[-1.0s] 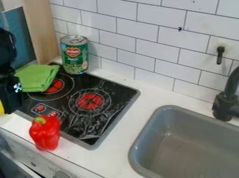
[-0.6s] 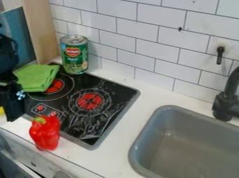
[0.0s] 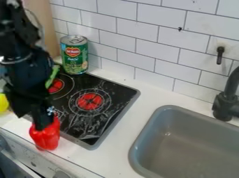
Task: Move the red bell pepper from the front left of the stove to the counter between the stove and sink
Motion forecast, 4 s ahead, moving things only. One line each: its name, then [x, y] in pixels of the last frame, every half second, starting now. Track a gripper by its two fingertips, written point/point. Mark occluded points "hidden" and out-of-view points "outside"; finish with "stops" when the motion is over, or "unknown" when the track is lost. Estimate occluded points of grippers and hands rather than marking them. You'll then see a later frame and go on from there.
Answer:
red bell pepper: [45, 133] [45, 133] [46, 134] [46, 133] [74, 125] [110, 114] [146, 109] [135, 112] [123, 117]
black robot gripper: [41, 129]/[21, 116] [49, 132]/[29, 119] [50, 130]/[35, 120] [47, 125]/[40, 120] [75, 115]/[69, 111] [111, 104]/[106, 100] [147, 100]/[142, 95] [137, 102]/[132, 98] [124, 106]/[119, 102]

